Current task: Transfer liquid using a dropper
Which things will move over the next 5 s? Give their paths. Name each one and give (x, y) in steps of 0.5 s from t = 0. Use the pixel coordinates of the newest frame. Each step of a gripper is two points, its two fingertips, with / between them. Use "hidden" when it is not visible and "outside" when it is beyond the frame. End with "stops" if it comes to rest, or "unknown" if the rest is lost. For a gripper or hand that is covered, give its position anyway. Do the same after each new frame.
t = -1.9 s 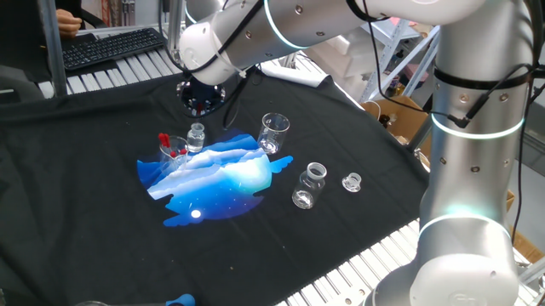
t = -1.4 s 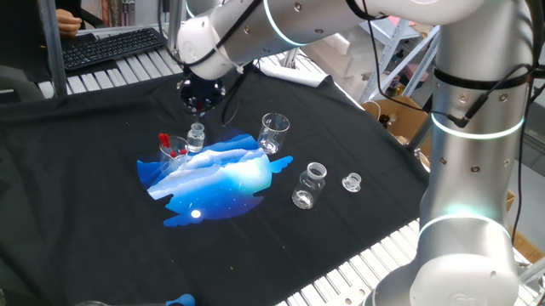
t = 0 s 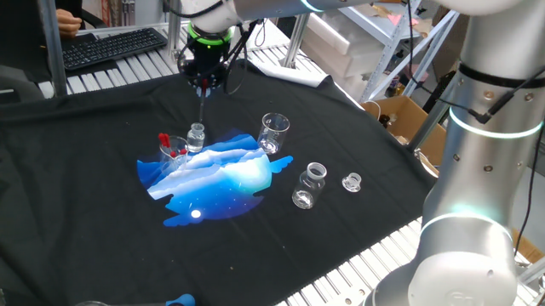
glass dropper with red bulb: (203, 102) (207, 98) (212, 95) (223, 93) (232, 91) stops
gripper: (201, 93)/(204, 93) (206, 85)/(208, 86) (213, 81)/(216, 81) (223, 78)/(225, 78) (233, 77)/(236, 77) stops

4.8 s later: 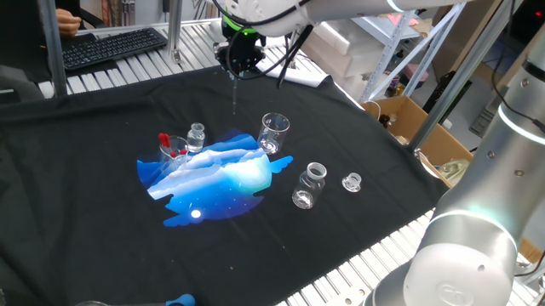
glass dropper with red bulb: (235, 90) (240, 90) (256, 92) (269, 95) (274, 102) (274, 109) (272, 116) (272, 122) (272, 125) stops
gripper: (233, 76)/(236, 76) (244, 78)/(247, 78) (261, 79)/(264, 78) (272, 82)/(274, 81) (274, 86)/(276, 86) (271, 94)/(273, 94) (270, 102)/(272, 101) (270, 106)/(272, 105) (270, 111)/(272, 111) (271, 113)/(273, 112) (271, 116)/(273, 115)

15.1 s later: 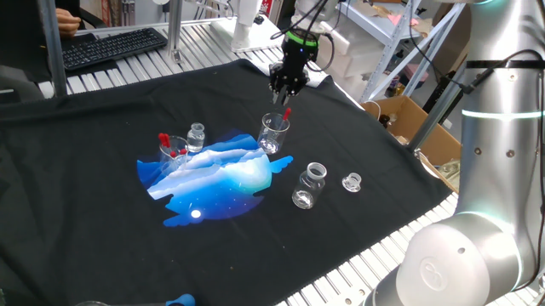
gripper: (275, 102)/(281, 103) (276, 100)/(282, 101) (277, 99)/(279, 99) (279, 99)/(279, 99) (279, 100)/(279, 100) (277, 99)/(280, 99) (283, 101)/(289, 102) stops

